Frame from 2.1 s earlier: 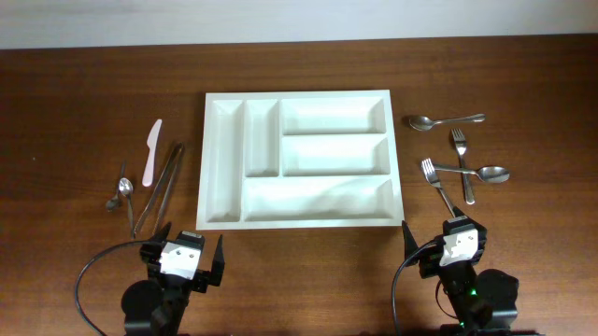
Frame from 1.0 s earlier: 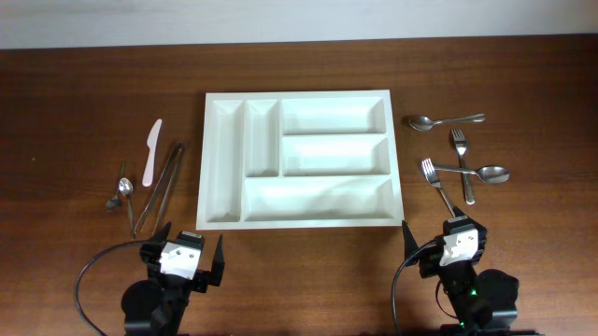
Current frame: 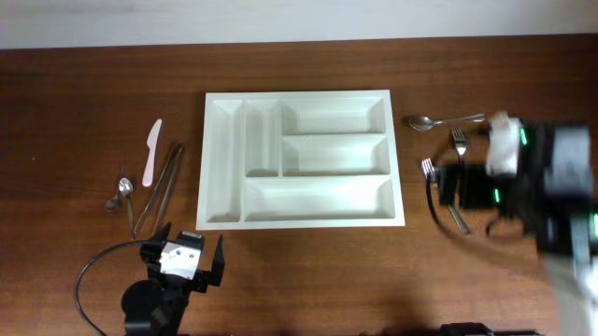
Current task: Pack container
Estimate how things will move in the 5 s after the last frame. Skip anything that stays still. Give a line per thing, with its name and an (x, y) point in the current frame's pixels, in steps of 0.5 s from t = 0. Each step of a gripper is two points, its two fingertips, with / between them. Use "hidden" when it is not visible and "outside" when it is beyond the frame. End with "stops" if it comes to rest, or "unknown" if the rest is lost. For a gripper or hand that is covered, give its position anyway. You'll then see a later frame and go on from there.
robot's right gripper: (435, 173)/(491, 172) (434, 118)/(476, 136) (475, 130)/(505, 159) (470, 130)/(509, 146) (455, 136)/(492, 151) (445, 131)/(483, 137) (465, 143)/(499, 161) (487, 150)/(517, 175) (497, 152)/(524, 180) (480, 165)/(500, 189) (486, 166)/(497, 178)

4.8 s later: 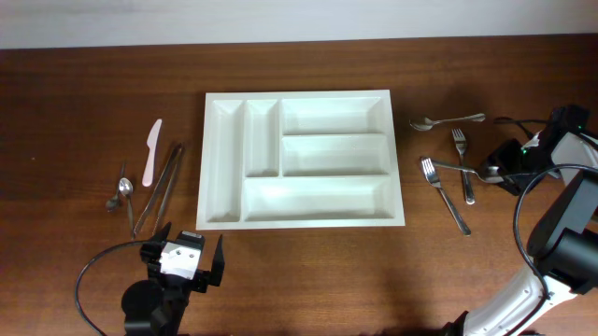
large metal spoon: (464, 169) (460, 168) (460, 166) (461, 165) (458, 163) (456, 162) (455, 161) (454, 159) (454, 158) (455, 148) (455, 134)
robot's right gripper: (484, 164)/(499, 182) (490, 167)/(495, 173) (493, 167)/(494, 168) (489, 149)/(503, 163) (488, 145)/(497, 153) (479, 151)/(487, 159) (479, 153)/(483, 157) (480, 154)/(480, 154) (480, 152)/(480, 152) (482, 139)/(482, 139) (482, 128)/(482, 129)

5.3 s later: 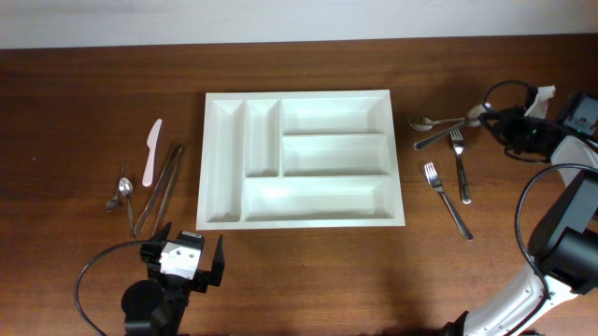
large metal spoon: (454, 127) (423, 98) (384, 103) (345, 108) (333, 121) stops
robot's right gripper: (481, 116)/(481, 116) (443, 86)/(443, 86) (366, 95)/(366, 95) (362, 98)/(363, 101) (359, 92)/(366, 107) (417, 83)/(435, 110) (417, 85)/(435, 111) (408, 99)/(423, 123) (407, 108)/(422, 132) (406, 115)/(419, 135) (408, 116)/(417, 130)

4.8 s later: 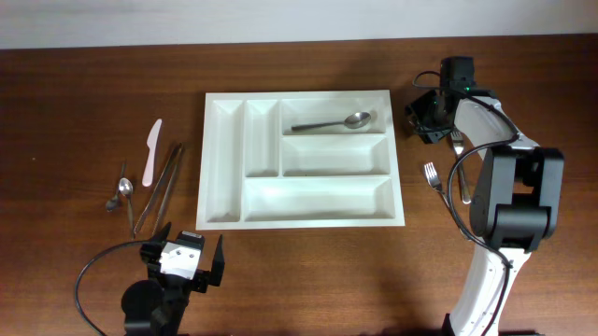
large metal spoon: hidden hidden hidden (428, 92) (426, 83) (419, 60) (383, 68) (341, 89) (335, 98) (341, 105) (339, 121)
robot's right gripper: (407, 114)/(418, 131) (409, 119)/(415, 129) (410, 122)/(414, 128) (412, 125)/(412, 125) (413, 122)/(413, 122) (418, 97)/(418, 97) (398, 109)/(398, 109) (364, 129)/(364, 129) (371, 124)/(371, 124) (369, 127)/(385, 121) (378, 94)/(410, 95)

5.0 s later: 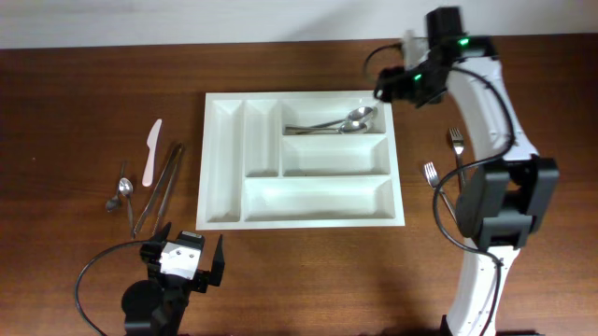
metal fork: (461, 165) (461, 165) (461, 165) (461, 165) (461, 165) (461, 165) (456, 163) (449, 161) (449, 160) (451, 155) (459, 110)
robot's right gripper: (378, 94)/(410, 95) (448, 123)/(481, 135) (451, 118)/(484, 127) (440, 141)/(467, 148) (439, 144)/(464, 149) (441, 145)/(462, 150) (446, 146)/(458, 149) (449, 147)/(456, 148) (449, 145)/(456, 147) (450, 143)/(457, 145) (459, 126)/(459, 126)

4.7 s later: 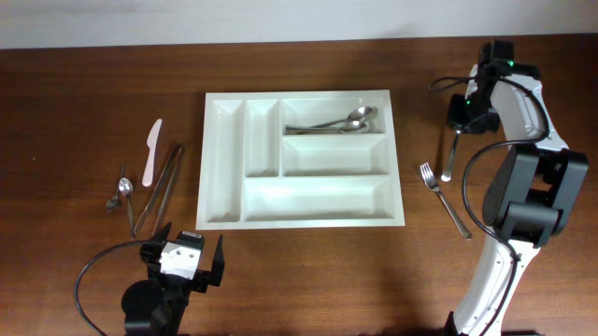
metal fork: (454, 145) (464, 80) (468, 57) stops
robot's right gripper: (455, 128)/(461, 129) (459, 126)/(459, 126) (458, 130)/(459, 130) (445, 131)/(459, 134) (443, 140)/(457, 144) (440, 148)/(459, 152) (439, 153)/(467, 158) (427, 188)/(453, 193) (425, 186)/(449, 186) (426, 194)/(448, 194) (436, 196)/(454, 196)

